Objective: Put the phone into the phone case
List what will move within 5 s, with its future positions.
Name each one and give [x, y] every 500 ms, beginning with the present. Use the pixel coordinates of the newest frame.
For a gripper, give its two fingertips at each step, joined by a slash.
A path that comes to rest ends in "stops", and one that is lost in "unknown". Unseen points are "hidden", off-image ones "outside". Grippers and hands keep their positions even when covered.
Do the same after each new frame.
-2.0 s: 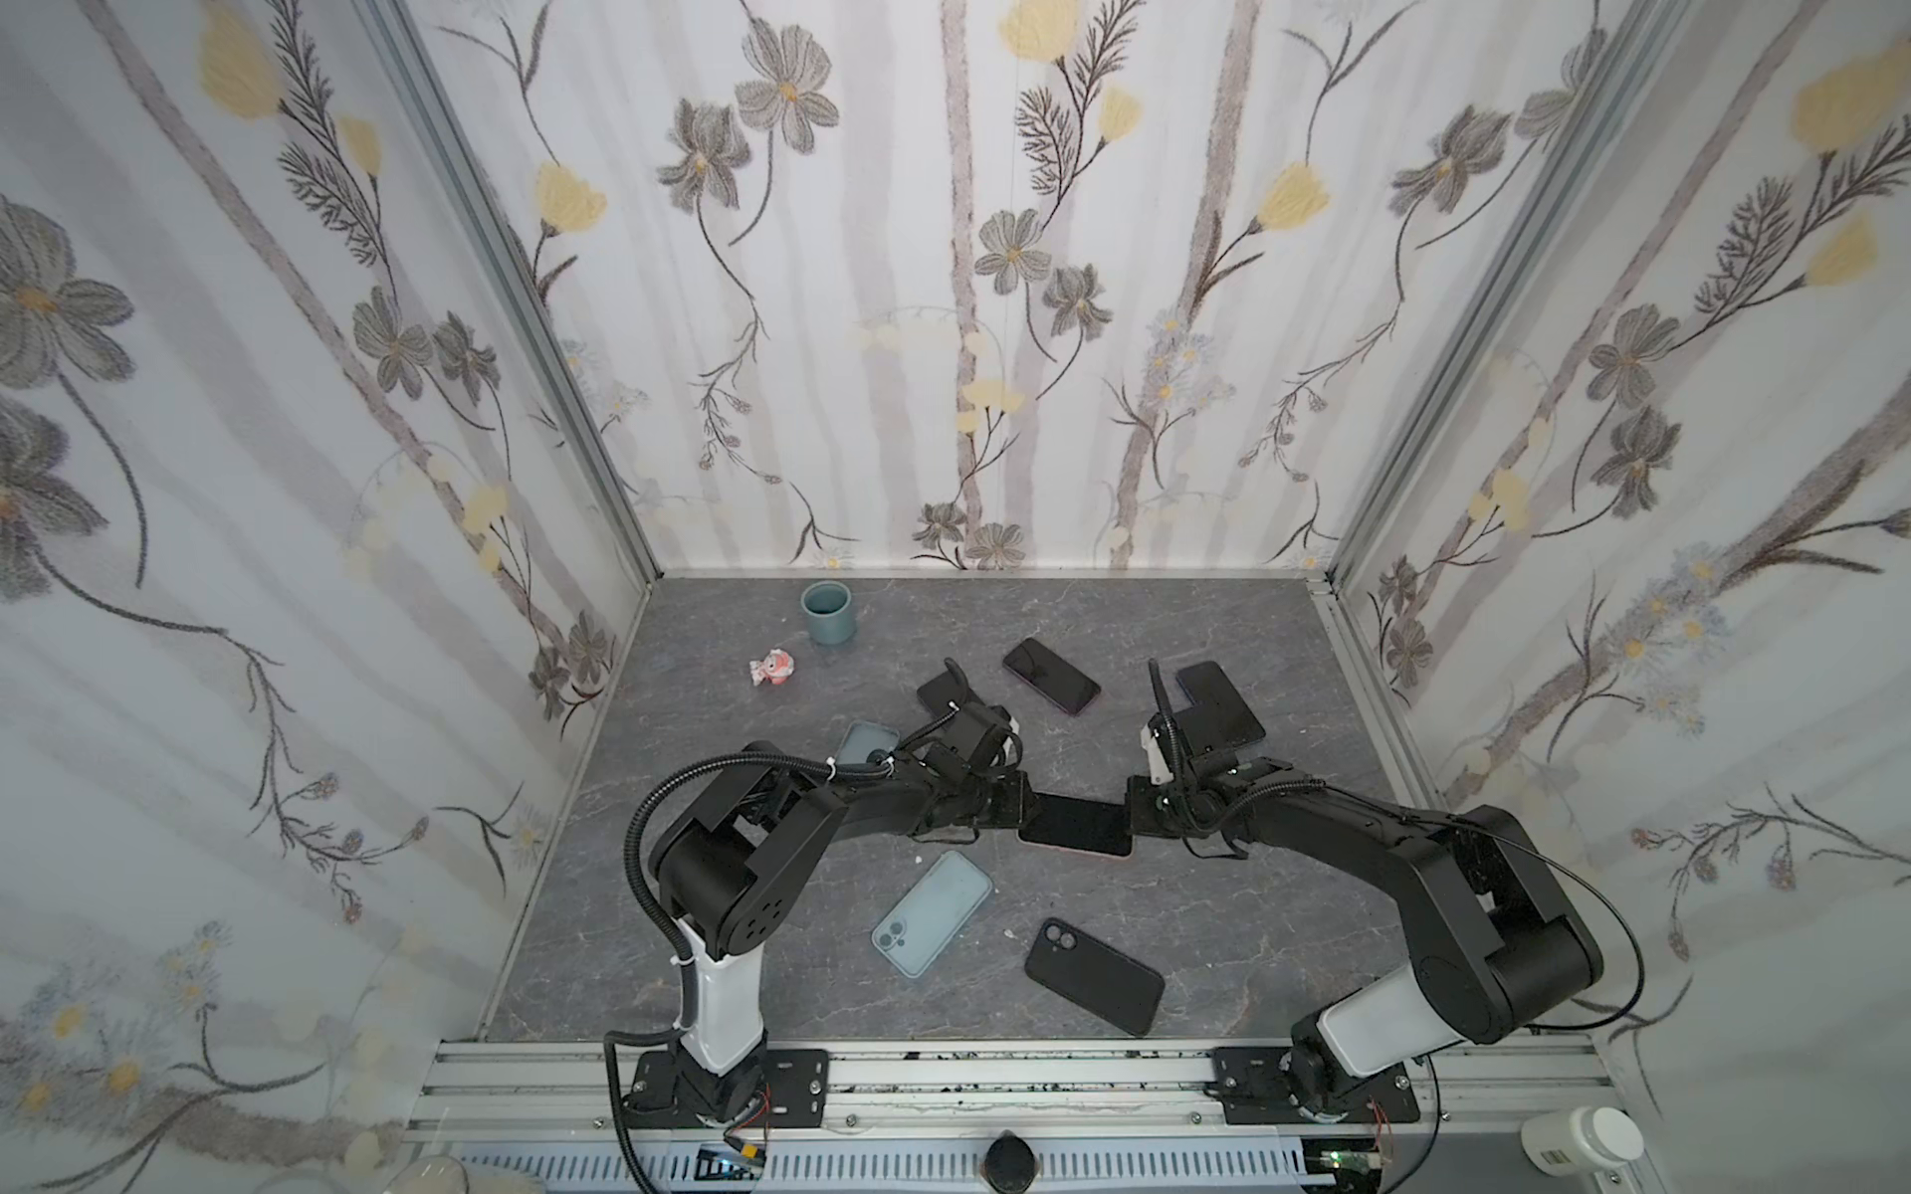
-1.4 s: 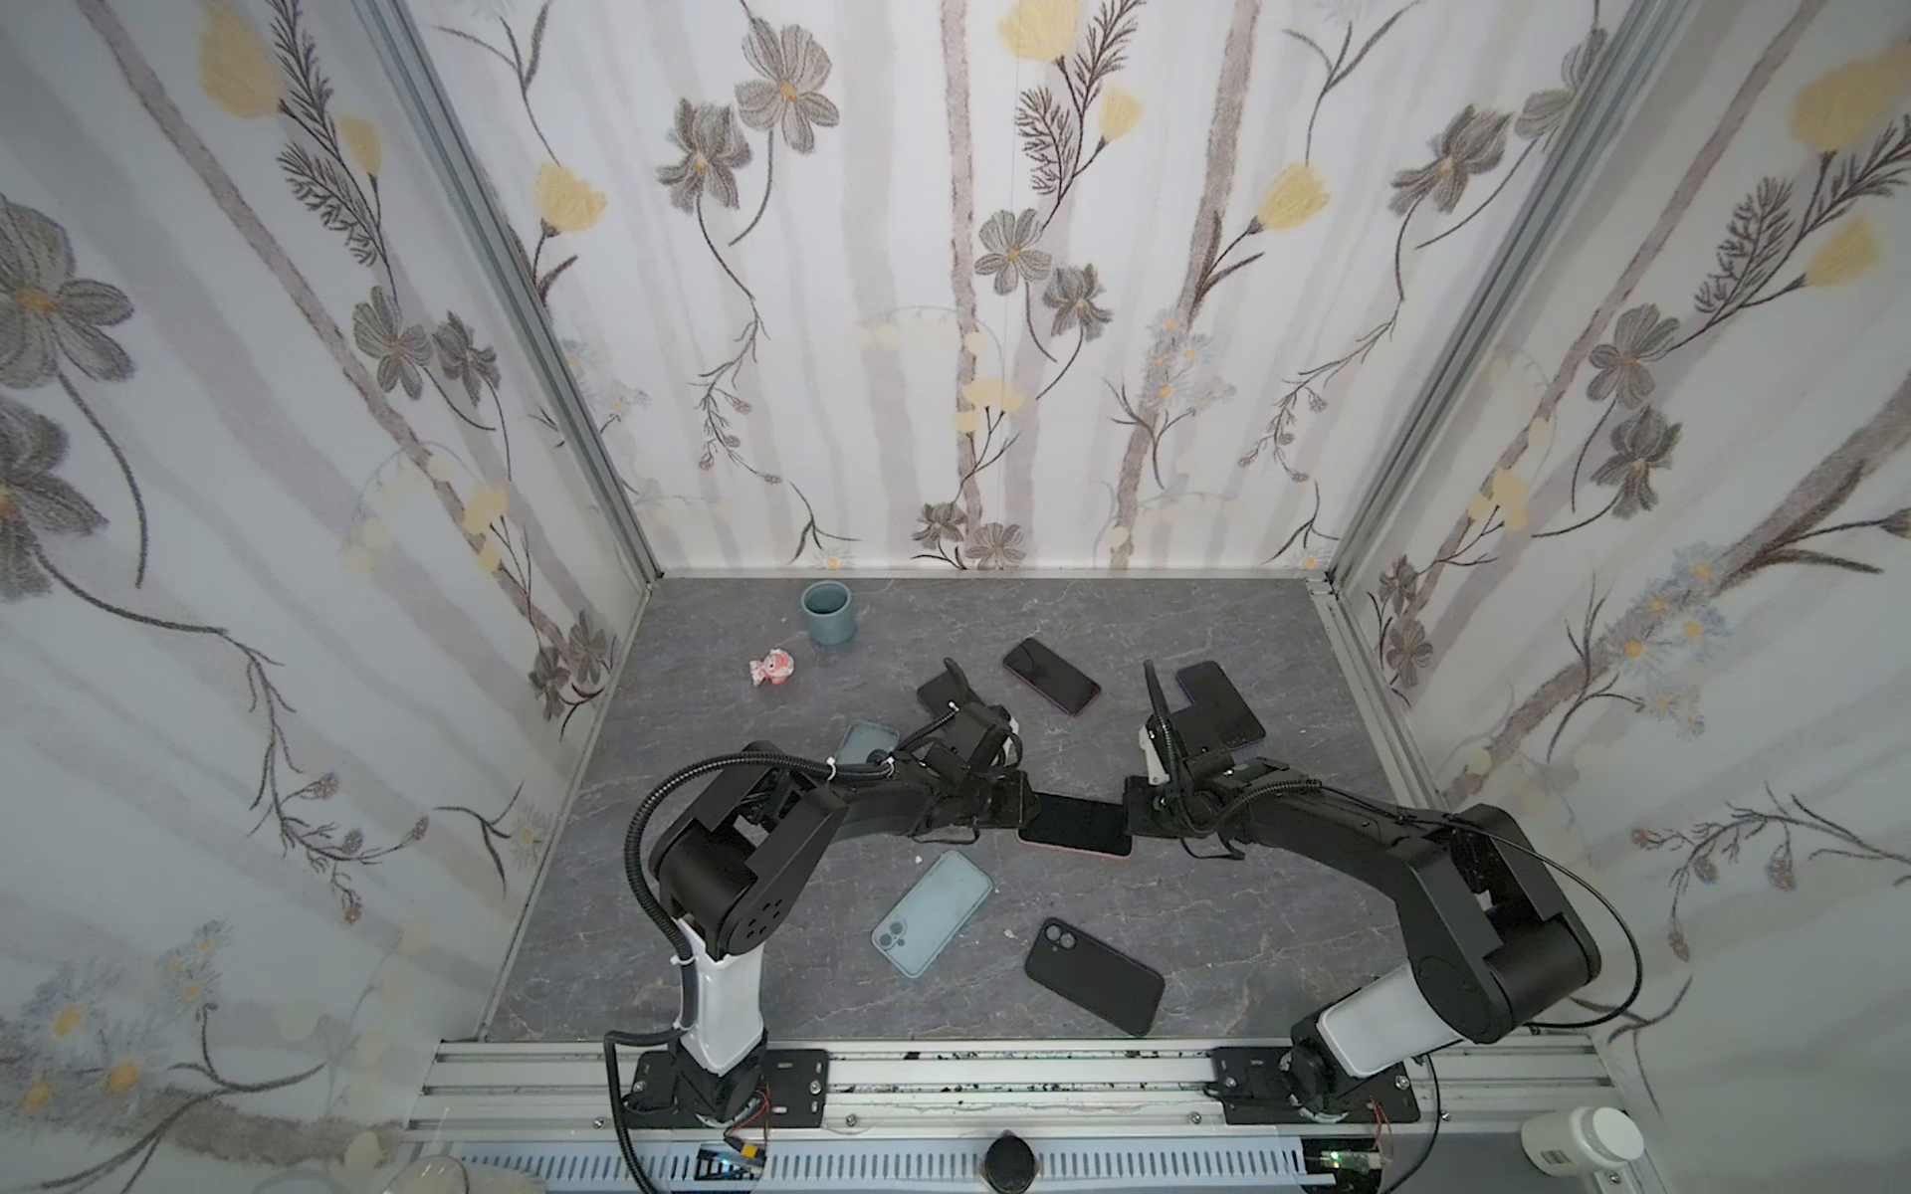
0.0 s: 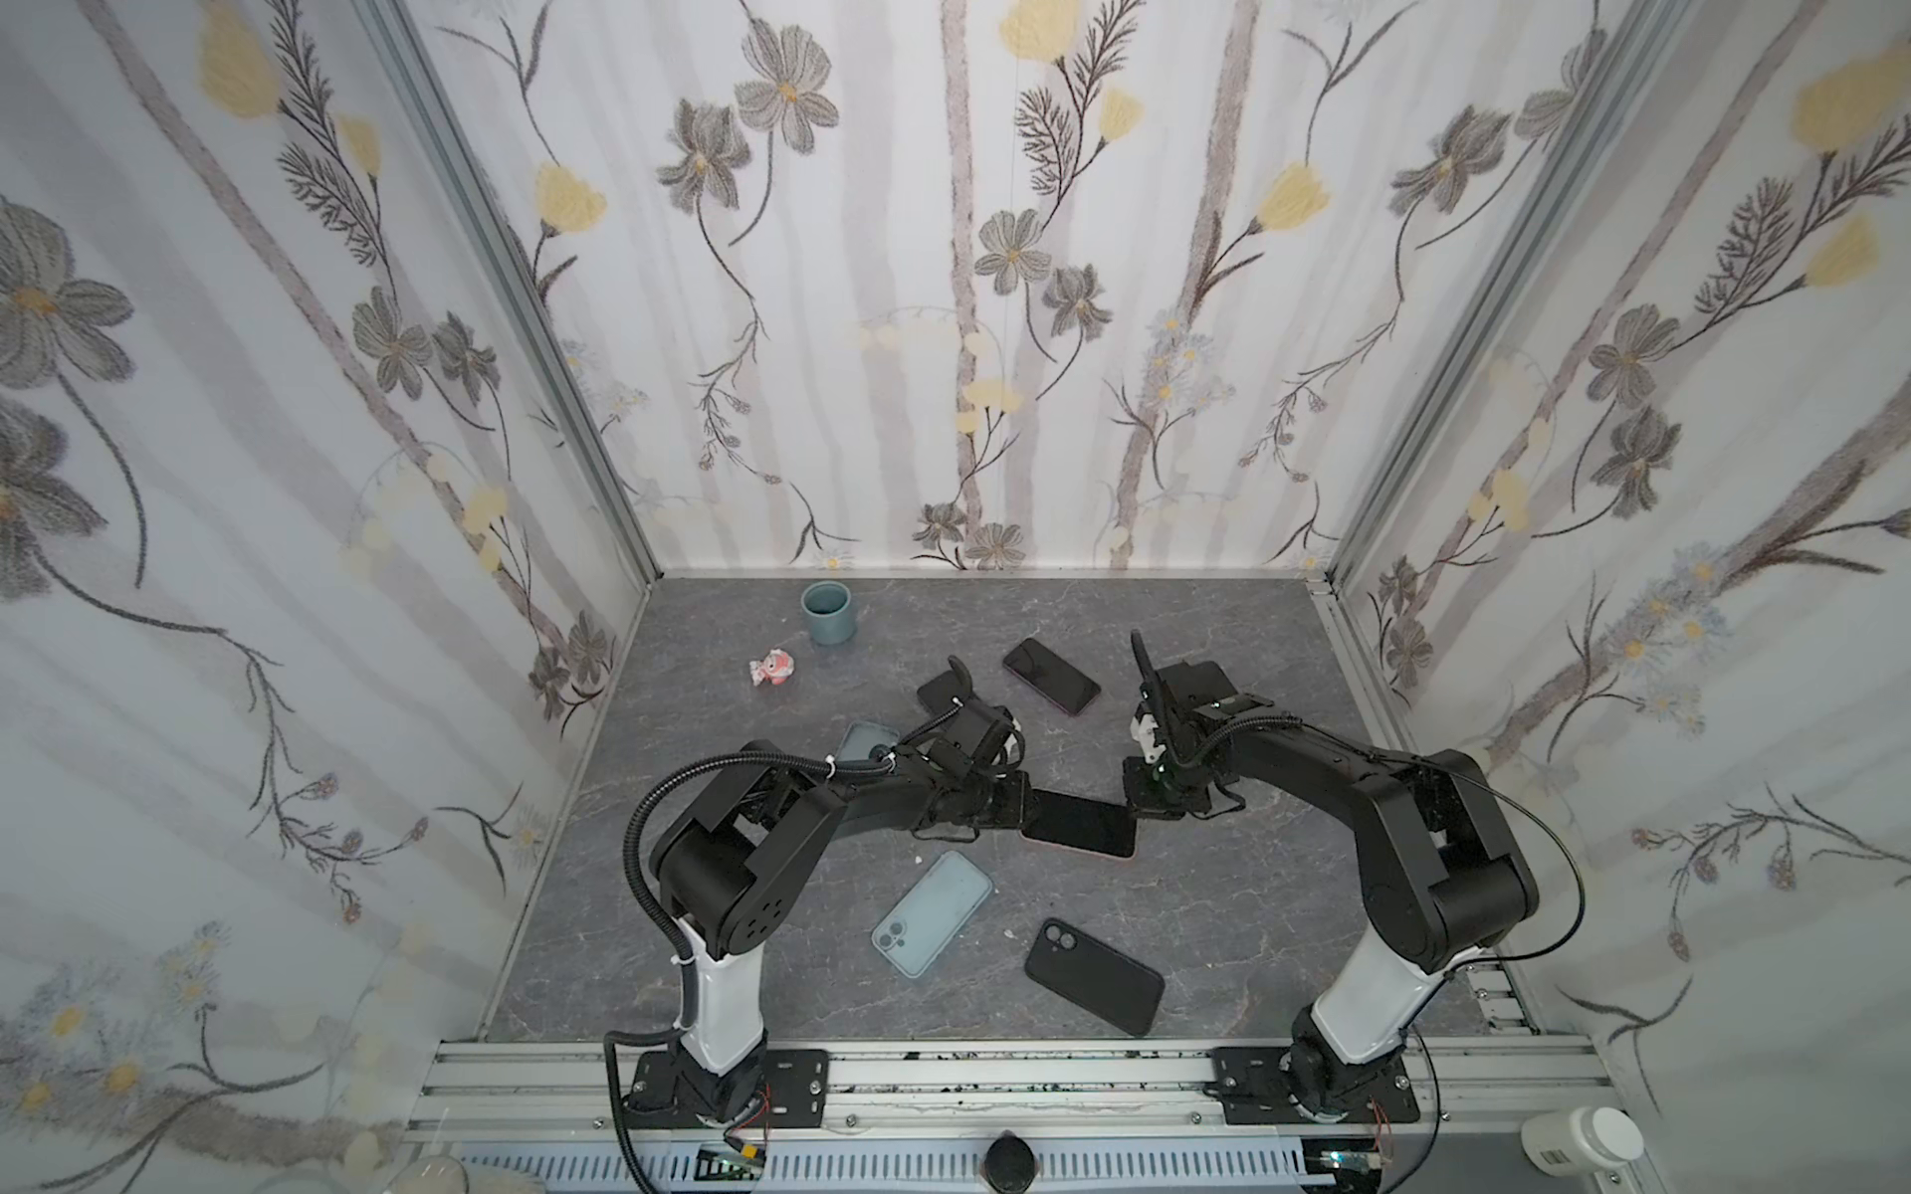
phone in pink case: [1078, 824] [1078, 824] [1078, 824] [1078, 824] [1078, 824] [1078, 824] [1078, 824] [1078, 824] [1078, 824] [1078, 824] [1114, 805]
robot's left gripper: [1019, 811]/[1039, 810] [1021, 809]/[1041, 809] [1022, 804]/[1041, 803] [1020, 679]/[1049, 684] [954, 676]/[1005, 711] [955, 690]/[1002, 745] [956, 713]/[998, 788] [942, 716]/[989, 790] stops
robot's right gripper: [1133, 816]/[1138, 816] [1131, 824]/[1136, 824] [1125, 812]/[1134, 812] [1090, 719]/[1125, 705] [1074, 763]/[1112, 716] [1071, 826]/[1097, 765] [1066, 841]/[1092, 769] [1073, 860]/[1098, 792] [1075, 854]/[1098, 791] [1075, 851]/[1096, 799] [1098, 835]/[1132, 796]

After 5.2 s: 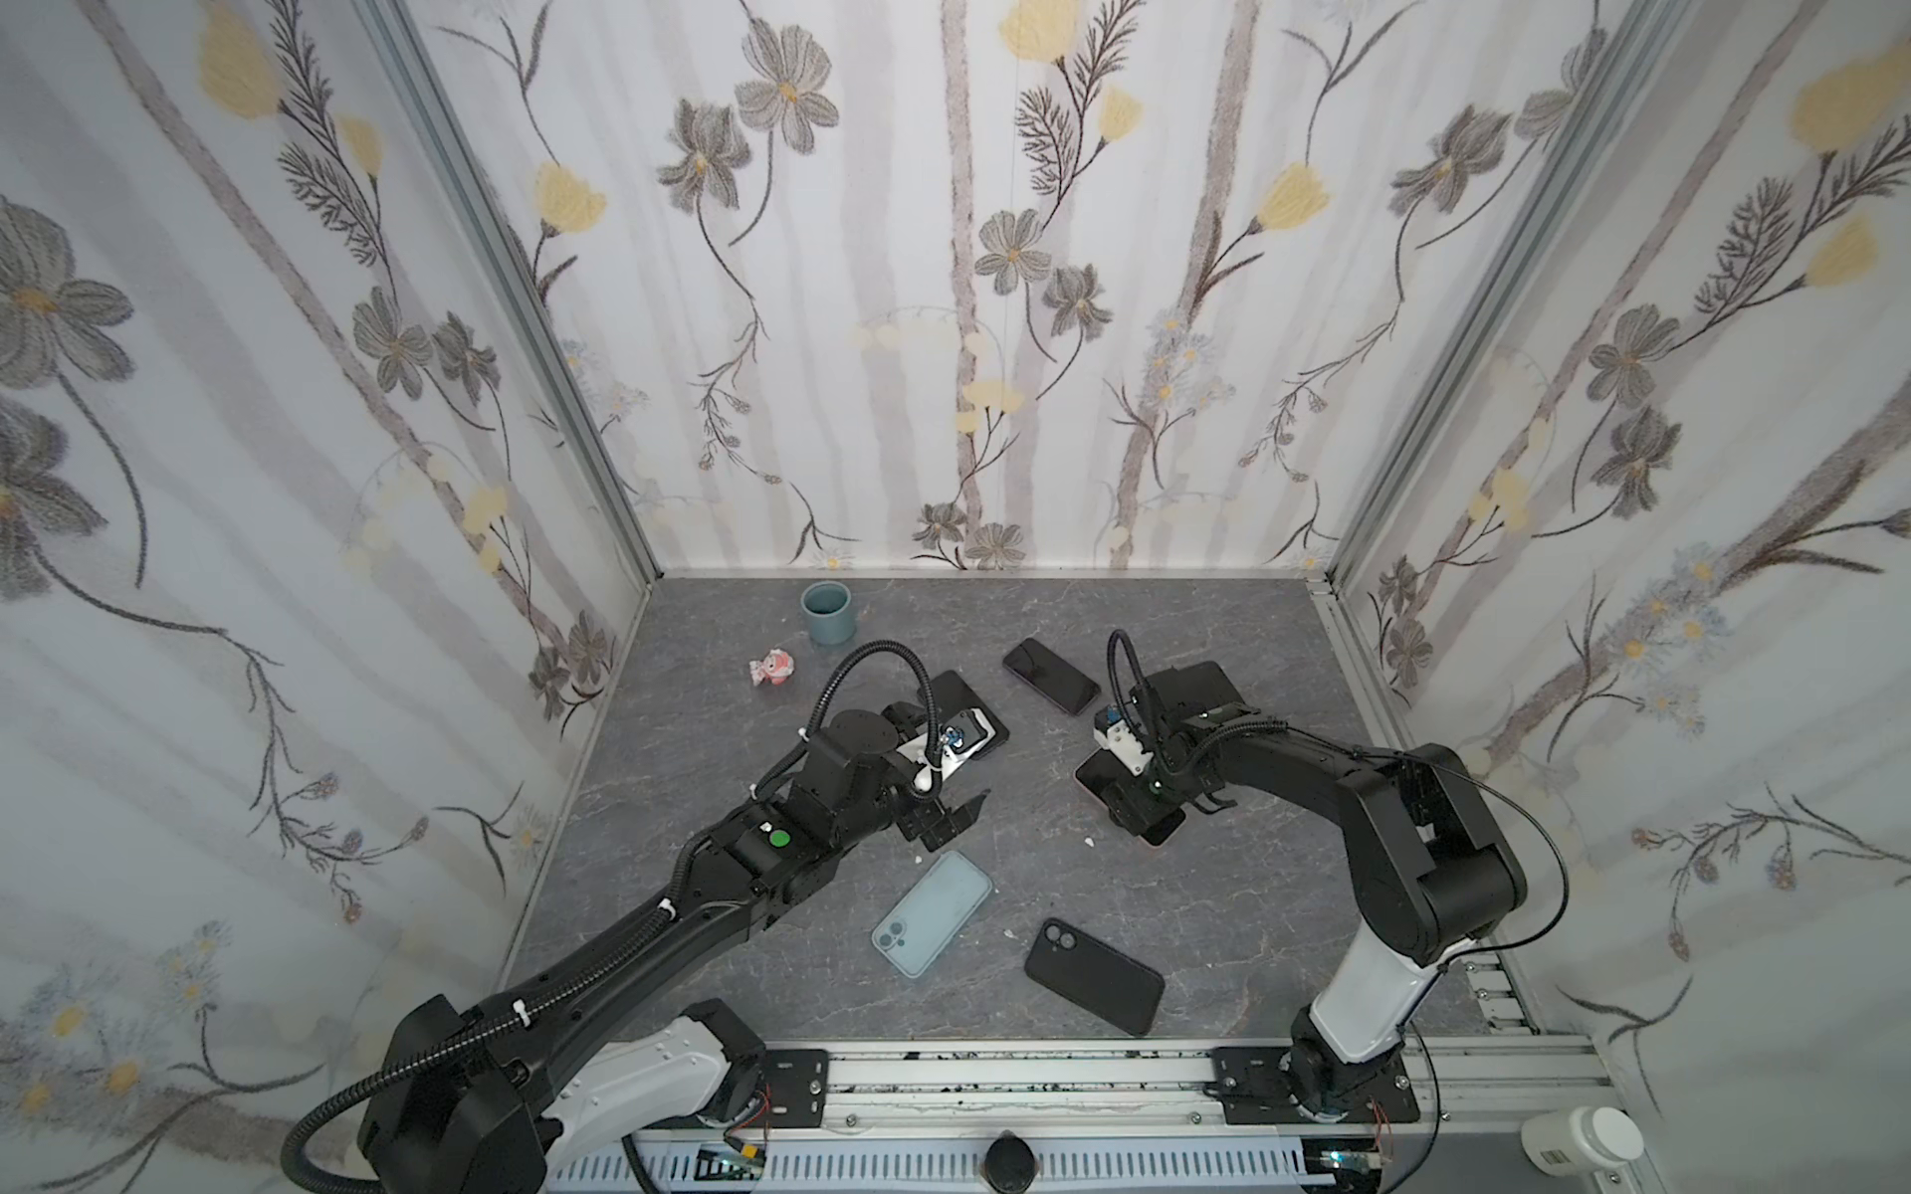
phone in pink case: [1129, 797] [1154, 741] [1147, 688] [1137, 660] stops
robot's left gripper: [938, 720]/[985, 792] [936, 719]/[984, 791] [934, 718]/[983, 789] [935, 719]/[984, 789] [937, 715]/[987, 786] [941, 716]/[991, 785] [944, 715]/[995, 783] [959, 711]/[1013, 775] [987, 707]/[1045, 757] [999, 716]/[1057, 759] [999, 721]/[1056, 765]
robot's right gripper: [1117, 818]/[1159, 788] [1138, 750]/[1187, 743] [1123, 694]/[1171, 691] [1114, 657]/[1162, 655] [1111, 631]/[1172, 628] [1113, 607]/[1176, 604] [1118, 609]/[1183, 605] [1163, 665]/[1230, 665] [1204, 717]/[1271, 722] [1202, 711]/[1267, 709] [1197, 721]/[1249, 716]

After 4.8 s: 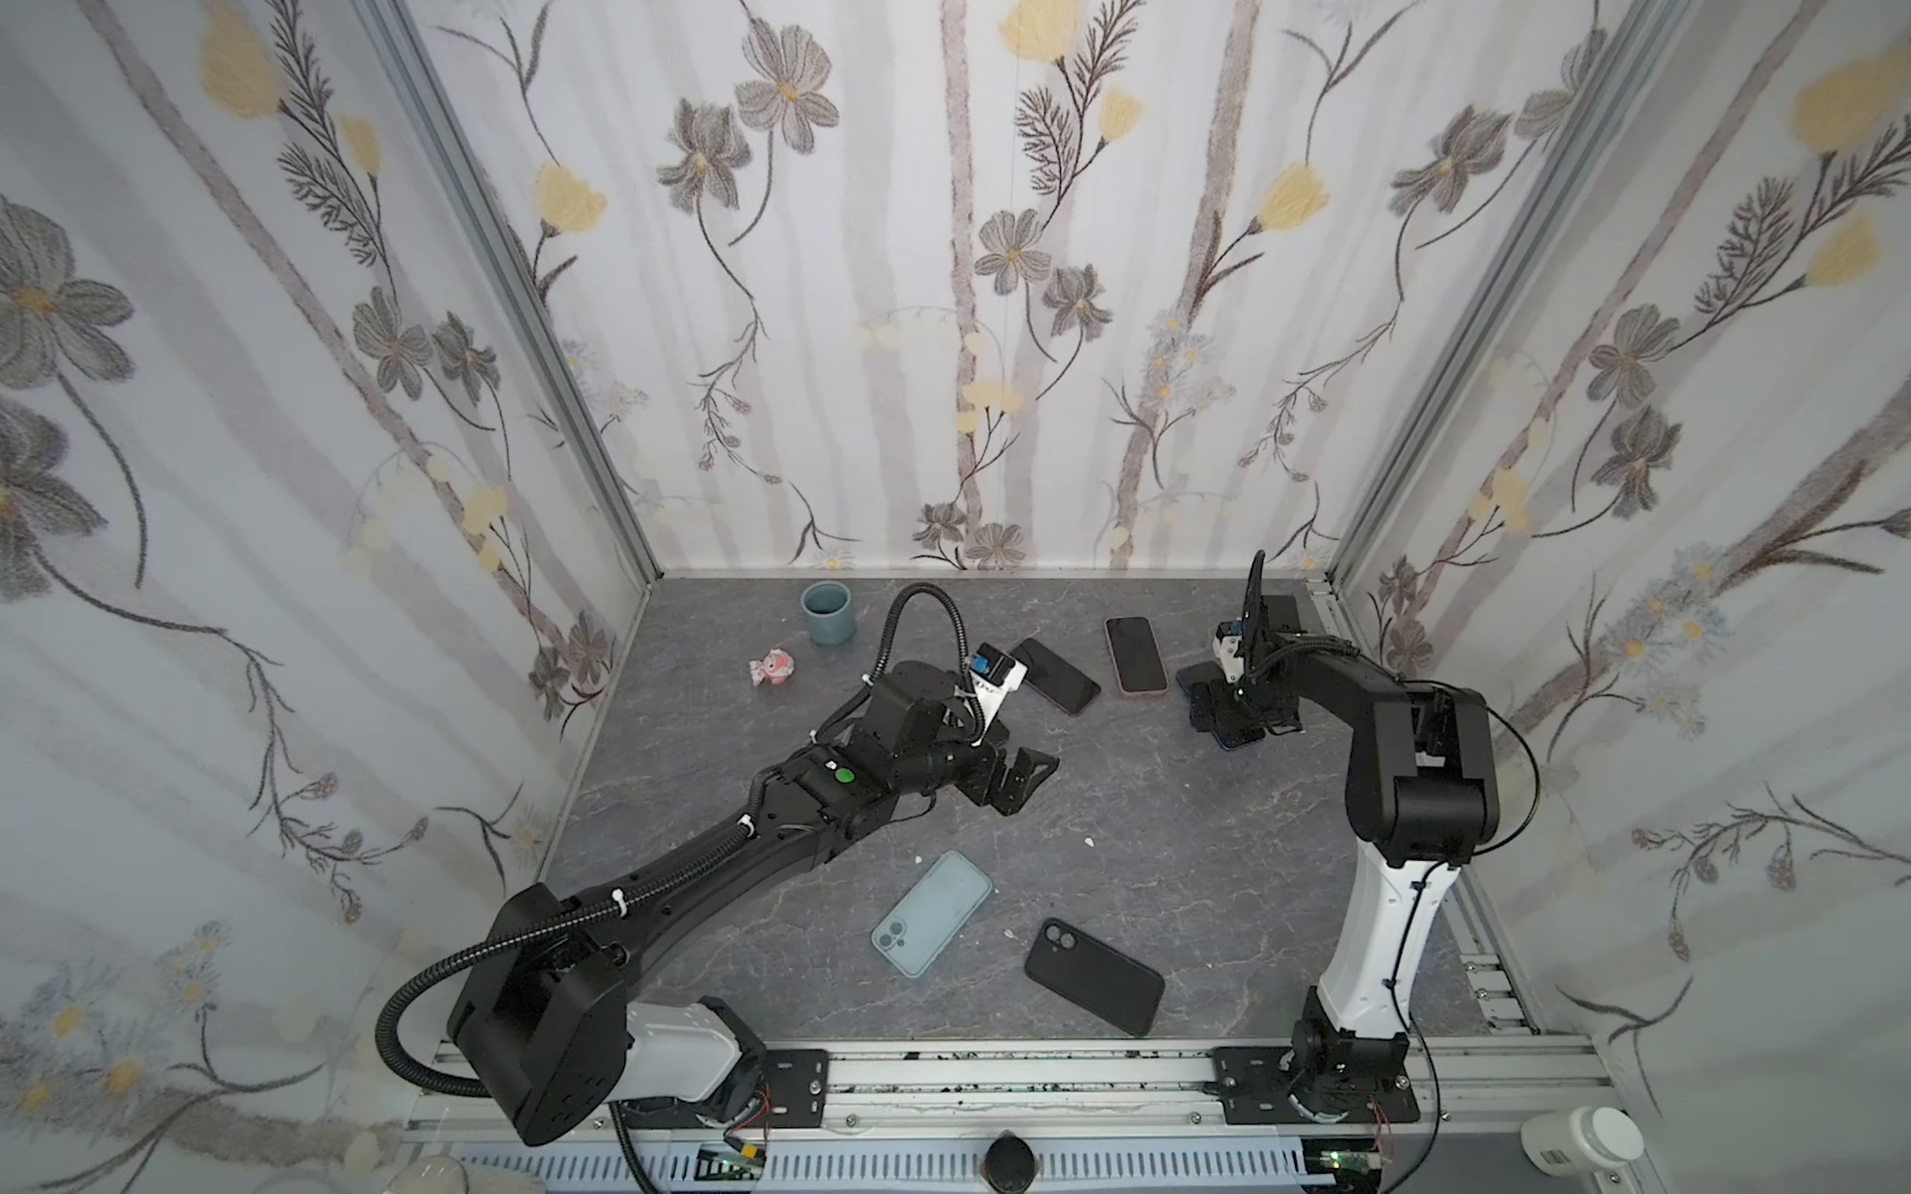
dark phone with blue edge: [1218, 704] [1215, 704] [1208, 737] [1185, 767] [1148, 768] [1110, 762] [1071, 756] [1061, 750] [1058, 744] [1050, 728] [1015, 677]
robot's left gripper: [999, 720]/[1056, 764] [1000, 721]/[1056, 767] [1001, 723]/[1056, 768] [1004, 730]/[1059, 774] [997, 719]/[1054, 760] [975, 686]/[1034, 705] [995, 701]/[1041, 708] [1011, 711]/[1040, 715] [1024, 713]/[1032, 714] [1021, 713]/[1023, 713] [973, 676]/[975, 678]
robot's right gripper: [1196, 720]/[1256, 715] [1199, 724]/[1242, 720] [1195, 745]/[1239, 743] [1165, 782]/[1209, 779] [1153, 767]/[1197, 761] [1080, 764]/[1120, 737] [1041, 764]/[1079, 725] [1039, 757]/[1077, 714] [1044, 761]/[1081, 718] [1032, 761]/[1089, 698] [1052, 698]/[1119, 645]

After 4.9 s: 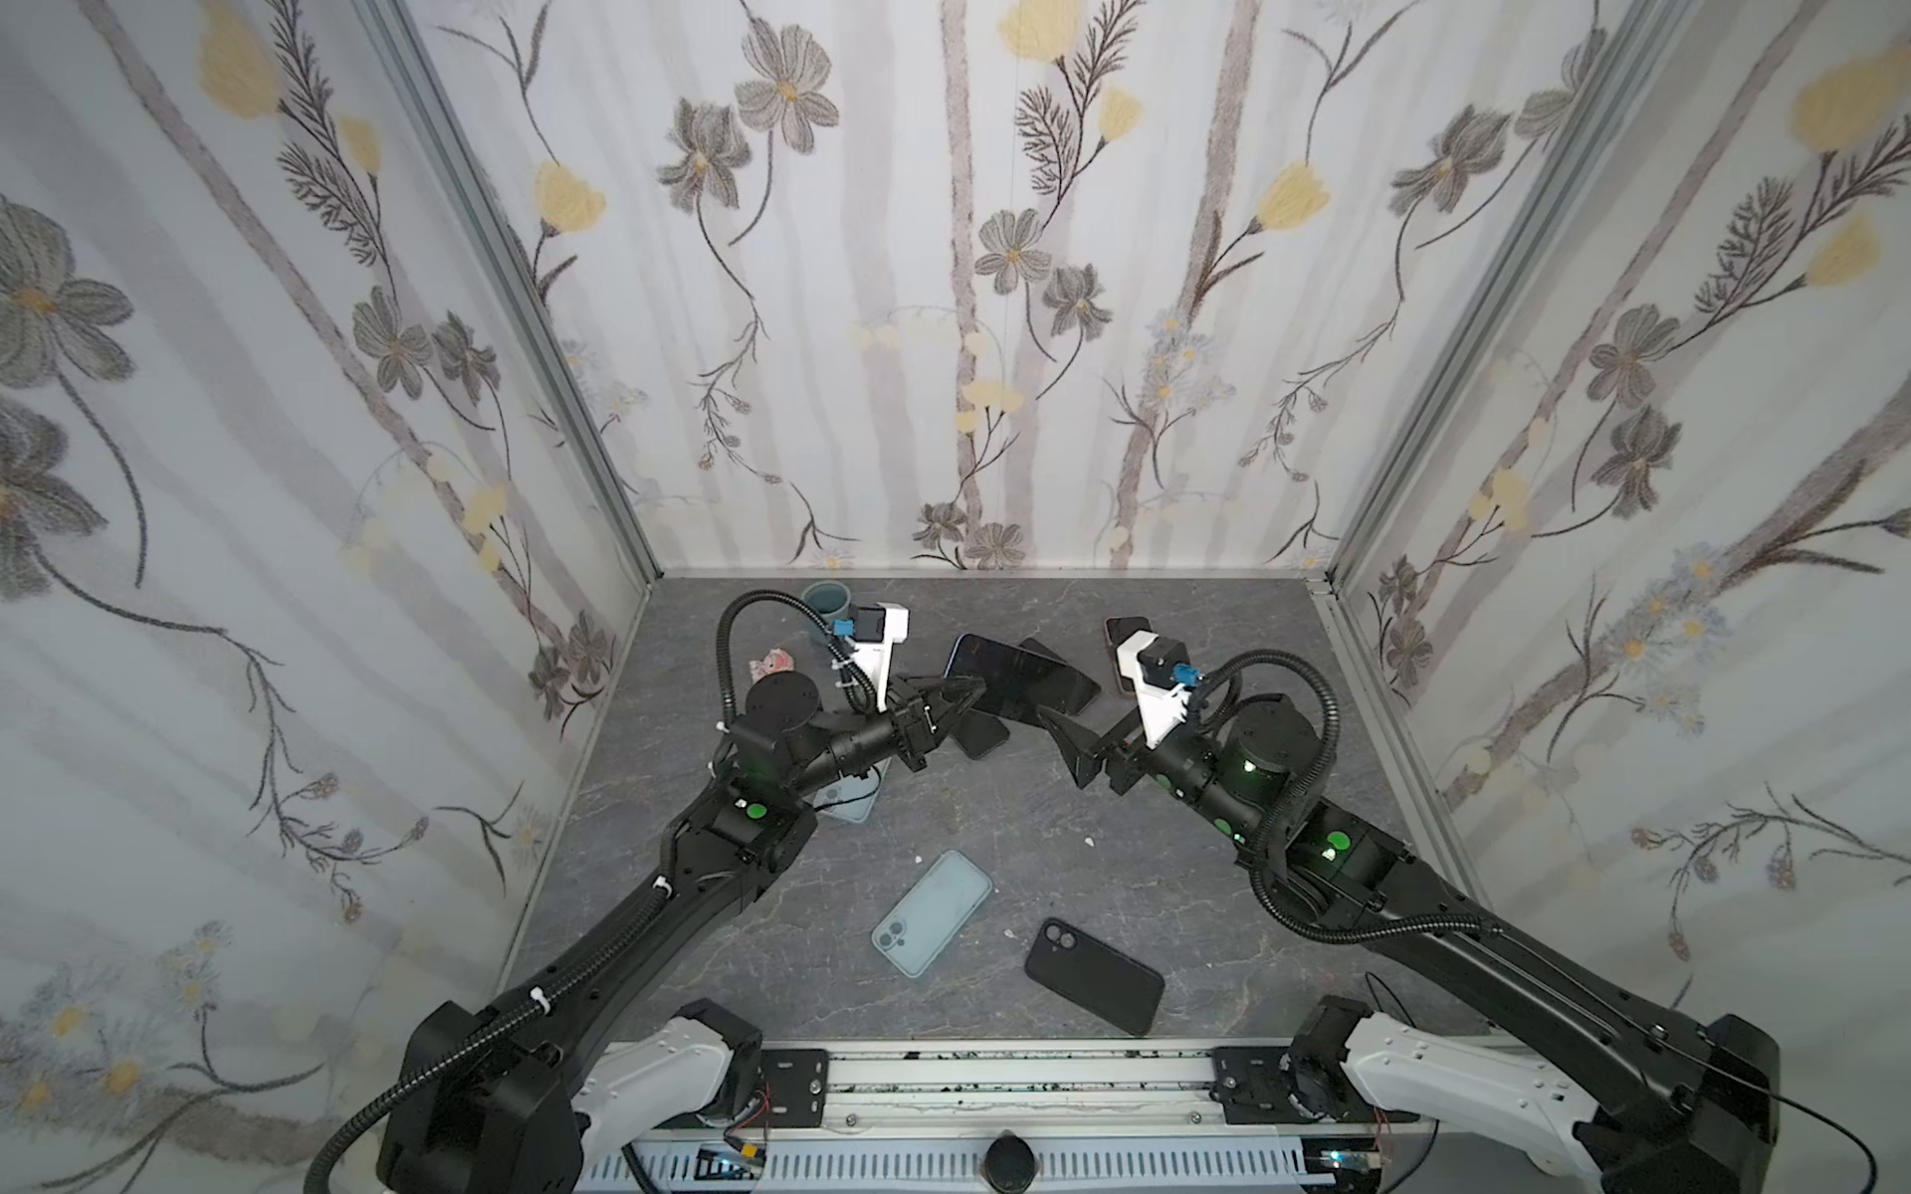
dark phone with blue edge: [1021, 681] [991, 663] [999, 647] [1021, 645] [1030, 676] [1038, 686] [1078, 651] [1154, 636] [1222, 625] [1253, 632] [1271, 637]
robot's left gripper: [980, 681]/[981, 682] [946, 665]/[947, 668] [952, 655]/[953, 658] [971, 652]/[972, 656] [976, 678]/[976, 683] [973, 688]/[973, 693] [946, 628]/[974, 670] [1001, 683]/[1042, 729] [1090, 817]/[1103, 878] [1110, 883]/[1110, 935] [1108, 904]/[1105, 952]
robot's right gripper: [1041, 708]/[1108, 653] [1078, 681]/[1120, 624] [1065, 702]/[1092, 641] [1118, 693]/[1134, 630] [1101, 692]/[1099, 664] [1098, 691]/[1098, 686] [1139, 658]/[1140, 654] [1211, 634]/[1215, 633] [1257, 634]/[1261, 633] [1288, 644]/[1292, 643] [1303, 649]/[1308, 648]

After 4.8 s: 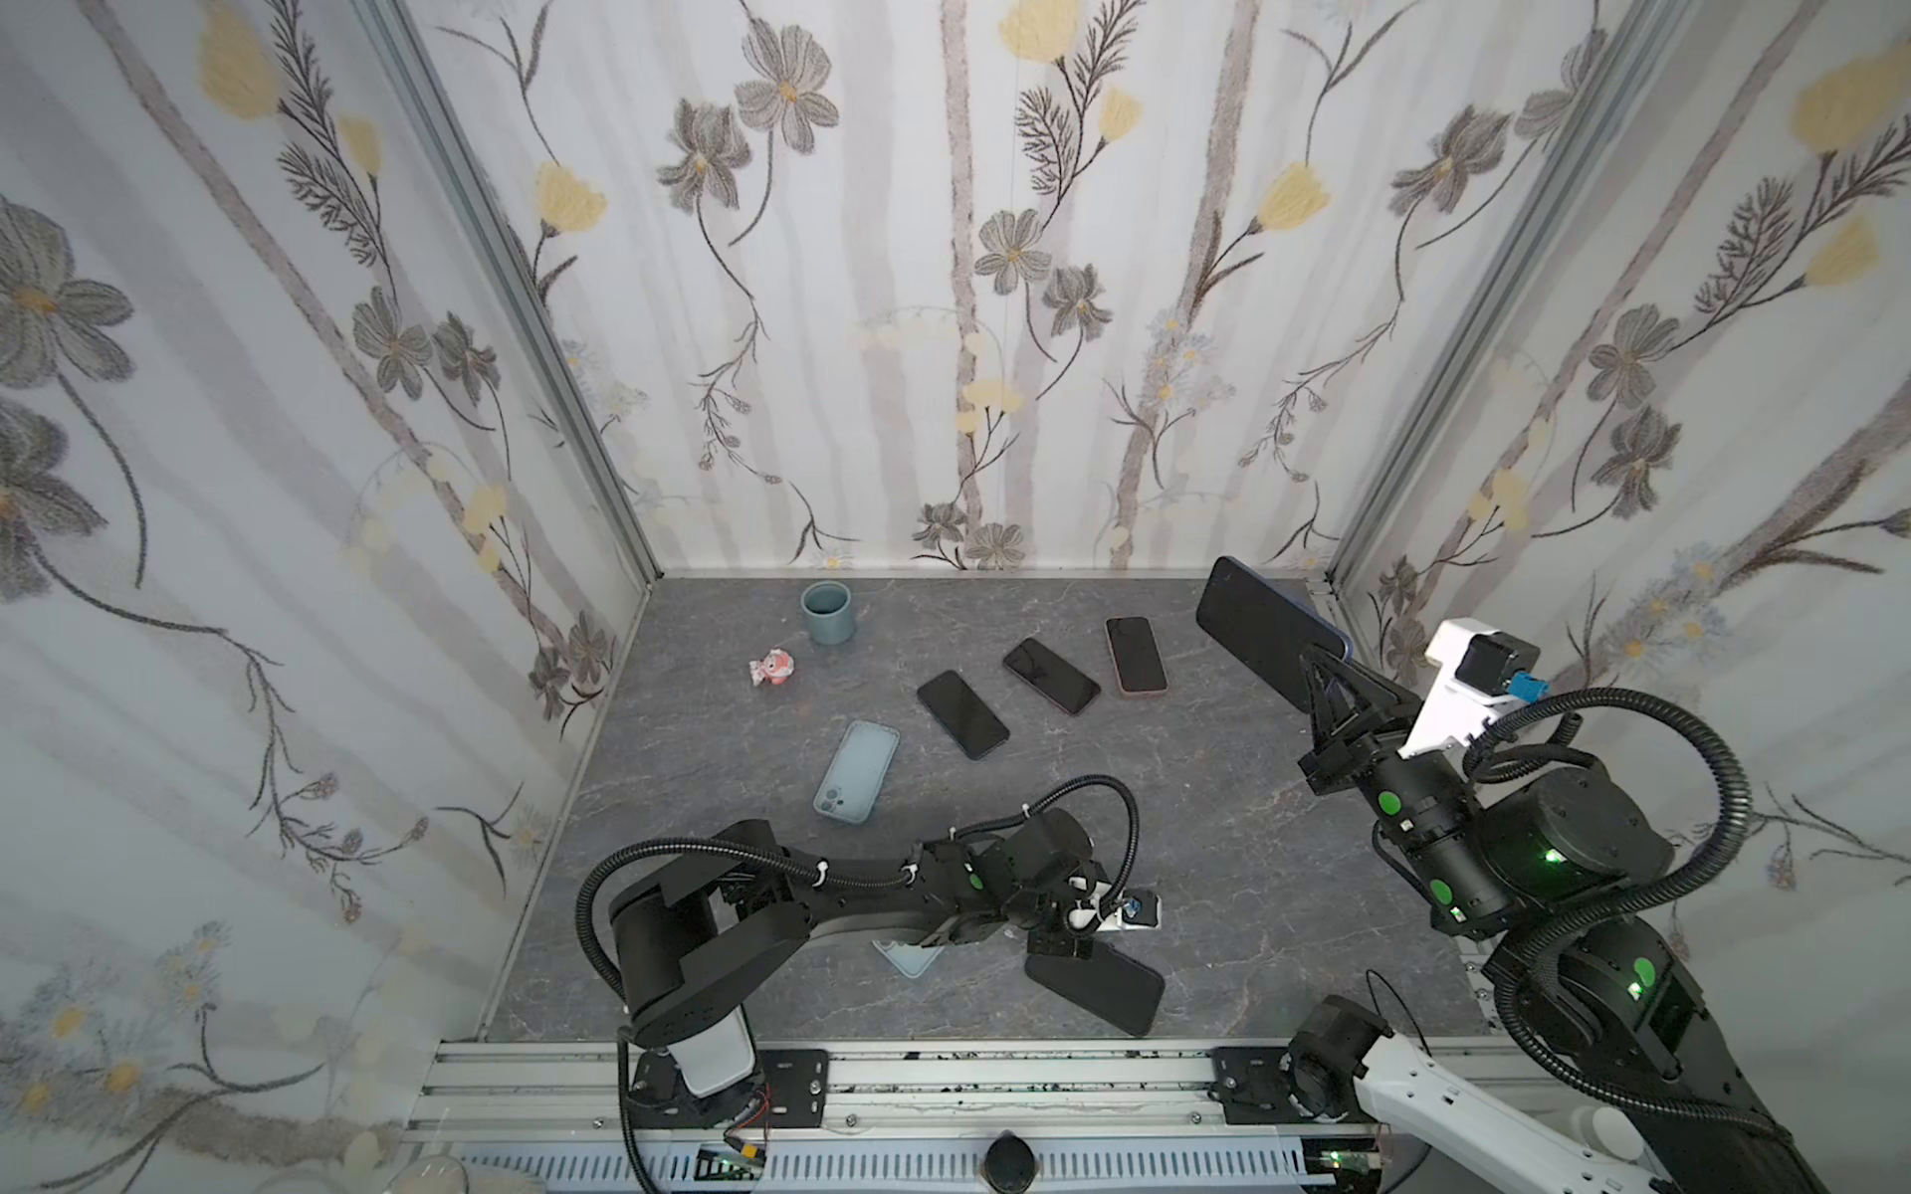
dark phone with blue edge: [1272, 636] [1269, 639] [1266, 642] [1254, 642] [1228, 645] [1197, 651] [1151, 690] [1110, 752] [1104, 796] [1111, 820] [1111, 830]
black phone case: [1093, 976] [1103, 952] [1114, 928] [1090, 875] [1089, 847] stops
robot's left gripper: [1111, 896]/[1109, 945] [1100, 902]/[1099, 949] [1087, 857]/[1097, 901] [1066, 810]/[1079, 846] [1061, 781]/[1073, 818] [1061, 750]/[1085, 794] [1013, 733]/[1054, 771] [971, 780]/[1015, 797] [979, 816]/[1015, 820] [1008, 847]/[1030, 847] [1022, 850]/[1039, 850]
robot's right gripper: [1302, 647]/[1307, 647] [1300, 650]/[1306, 650] [1295, 652]/[1300, 652] [1281, 652]/[1287, 651] [1259, 653]/[1263, 653] [1228, 653]/[1232, 652] [1183, 673]/[1187, 672] [1123, 760]/[1126, 759] [1135, 775]/[1138, 775] [1132, 813]/[1136, 813] [1131, 814]/[1135, 814]

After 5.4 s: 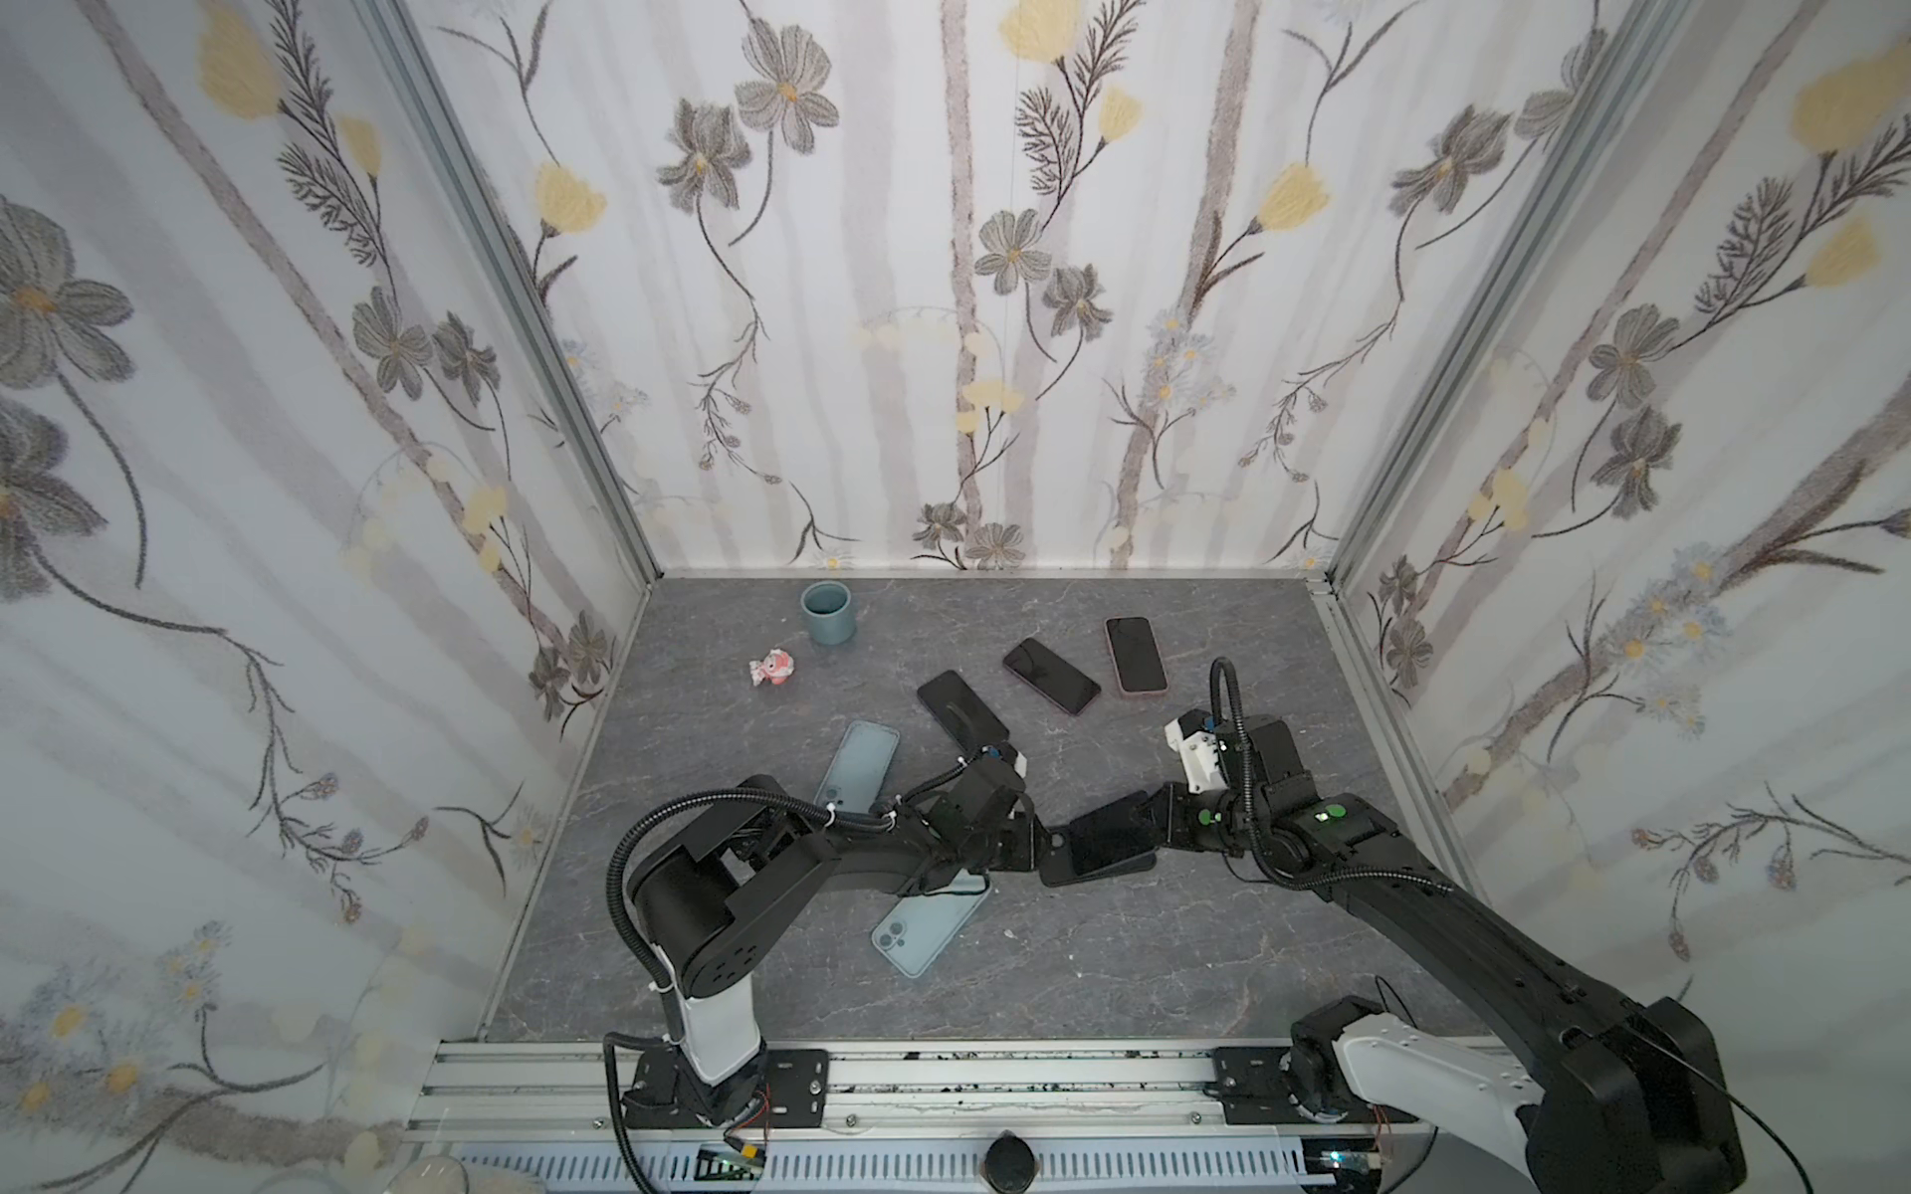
robot's right gripper: [1134, 814]/[1137, 815] [1134, 810]/[1137, 811] [1129, 805]/[1133, 805] [1127, 803]/[1130, 803] [1128, 819]/[1131, 820] [1120, 825]/[1123, 826] [1124, 839]/[1127, 840] [1128, 846]/[1134, 849] [1140, 853]/[1161, 862] [1155, 853]/[1169, 858] [1150, 874]/[1161, 878]

